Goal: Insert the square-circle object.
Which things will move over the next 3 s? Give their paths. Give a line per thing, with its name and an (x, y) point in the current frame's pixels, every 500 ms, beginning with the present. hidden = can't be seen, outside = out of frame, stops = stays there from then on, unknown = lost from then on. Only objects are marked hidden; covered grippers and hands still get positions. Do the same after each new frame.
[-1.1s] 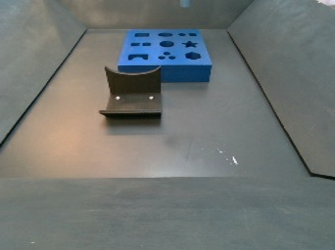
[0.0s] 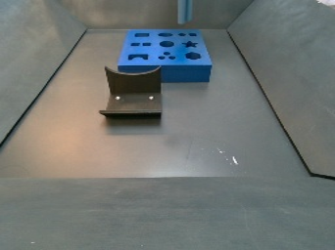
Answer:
light blue square-circle peg: (185, 10) (184, 11) (185, 13) (186, 15) (188, 16) (191, 17) (193, 18)

